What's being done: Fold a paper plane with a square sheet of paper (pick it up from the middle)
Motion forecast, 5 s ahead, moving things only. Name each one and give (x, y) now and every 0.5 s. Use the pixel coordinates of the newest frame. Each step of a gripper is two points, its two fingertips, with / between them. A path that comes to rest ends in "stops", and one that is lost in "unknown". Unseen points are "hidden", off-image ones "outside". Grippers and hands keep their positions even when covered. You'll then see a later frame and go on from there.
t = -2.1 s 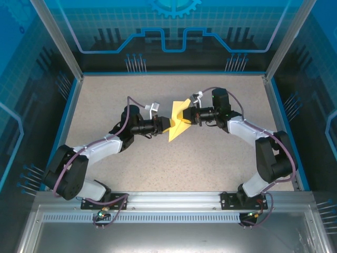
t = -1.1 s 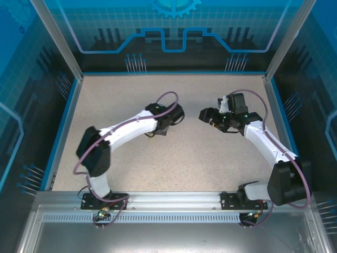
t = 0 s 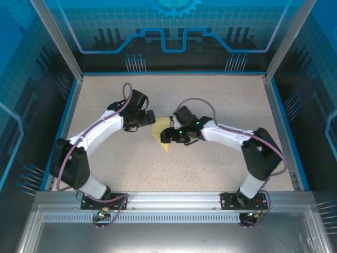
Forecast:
yellow folded paper: (162, 131) (164, 132) (173, 138) (180, 137) (178, 136) (176, 135) (175, 135) (175, 135) (178, 136) stops
robot's left gripper: (134, 125)/(151, 120) (122, 131)/(139, 123) (126, 131)/(142, 123) (139, 141)/(153, 133) (148, 145)/(162, 137) (154, 145)/(166, 137) (158, 145)/(167, 138) (164, 148)/(171, 142) (168, 145)/(172, 142) (171, 143)/(175, 140) (175, 139)/(176, 139)
robot's right gripper: (163, 140)/(175, 140) (150, 142)/(161, 142) (167, 151)/(177, 147) (178, 143)/(190, 143) (179, 143)/(189, 146) (176, 141)/(185, 141) (173, 139)/(183, 140) (176, 136)/(184, 140) (180, 138)/(187, 142) (181, 138)/(187, 142) (183, 138)/(190, 140)

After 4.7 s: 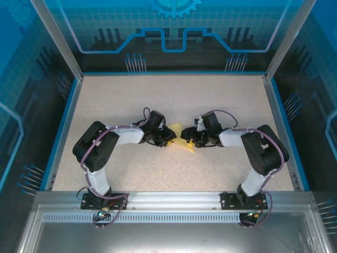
robot's left gripper: (173, 142)/(176, 140) (174, 140)/(175, 140) (173, 139)/(174, 139) (172, 139)/(173, 138) (171, 140)/(172, 139) (171, 140)/(172, 139) (171, 140)/(172, 139) (153, 131)/(161, 122) (156, 135)/(163, 127) (165, 140)/(172, 134) (171, 140)/(176, 137)
robot's right gripper: (181, 138)/(187, 142) (183, 134)/(191, 133) (172, 148)/(179, 139) (174, 146)/(179, 139) (174, 145)/(179, 139) (173, 144)/(177, 140) (174, 143)/(176, 141) (176, 141)/(176, 141) (182, 140)/(182, 140) (183, 140)/(183, 140) (182, 145)/(182, 145)

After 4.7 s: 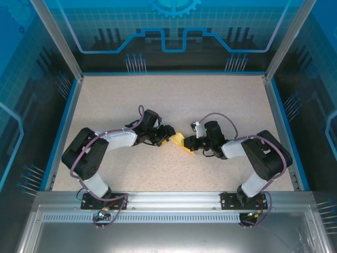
robot's left gripper: (168, 140)/(175, 135) (172, 141)/(176, 138) (174, 141)/(177, 139) (175, 140)/(177, 139) (176, 140)/(178, 139) (177, 140)/(179, 139) (177, 139)/(179, 138) (178, 139)/(179, 138) (177, 139)/(179, 138) (178, 137)/(180, 135) (181, 141)/(183, 140)
robot's right gripper: (182, 142)/(182, 142) (183, 144)/(183, 144) (183, 144)/(183, 144) (183, 145)/(183, 145) (182, 144)/(184, 145) (183, 144)/(186, 144) (184, 147)/(189, 145) (185, 148)/(189, 146) (187, 148)/(187, 148) stops

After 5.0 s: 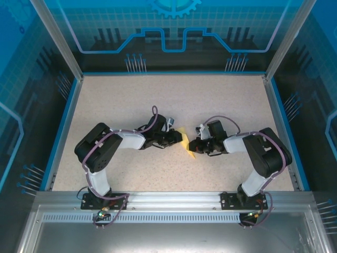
robot's left gripper: (181, 141)/(183, 140) (181, 142)/(183, 142) (182, 143)/(183, 142) (180, 143)/(182, 143) (181, 143)/(182, 142) (181, 143)/(182, 142) (181, 143)/(184, 142) (186, 143)/(188, 142) (186, 148)/(188, 147) stops
robot's right gripper: (188, 149)/(188, 149) (188, 149)/(188, 149) (188, 149)/(188, 149) (187, 148)/(188, 149) (188, 150)/(190, 150) (190, 153)/(191, 153) (190, 154)/(191, 154) (190, 154)/(191, 155) (190, 154)/(191, 154) (190, 153)/(193, 154) (191, 149)/(192, 149)

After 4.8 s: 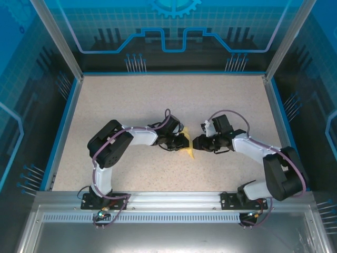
robot's left gripper: (186, 148)/(188, 148) (186, 148)/(188, 147) (186, 148)/(188, 147) (186, 148)/(188, 147) (186, 148)/(188, 147) (186, 148)/(188, 148) (186, 148)/(188, 148) (186, 148)/(188, 147) (185, 140)/(187, 140) (183, 136)/(185, 135) (183, 138)/(185, 138)
robot's right gripper: (192, 147)/(196, 147) (189, 153)/(190, 153) (189, 156)/(190, 156) (191, 156)/(192, 156) (189, 154)/(190, 154) (194, 163)/(195, 163) (191, 152)/(191, 152) (189, 155)/(189, 155) stops

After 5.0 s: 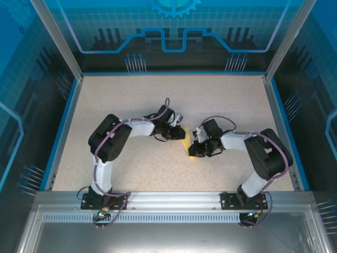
robot's left gripper: (182, 138)/(185, 138) (182, 138)/(184, 138) (177, 131)/(179, 131) (172, 125)/(175, 125) (179, 134)/(181, 133) (186, 142)/(187, 142) (181, 137)/(183, 137) (172, 124)/(174, 123) (181, 128)/(183, 127) (185, 137)/(186, 137) (184, 136)/(185, 136)

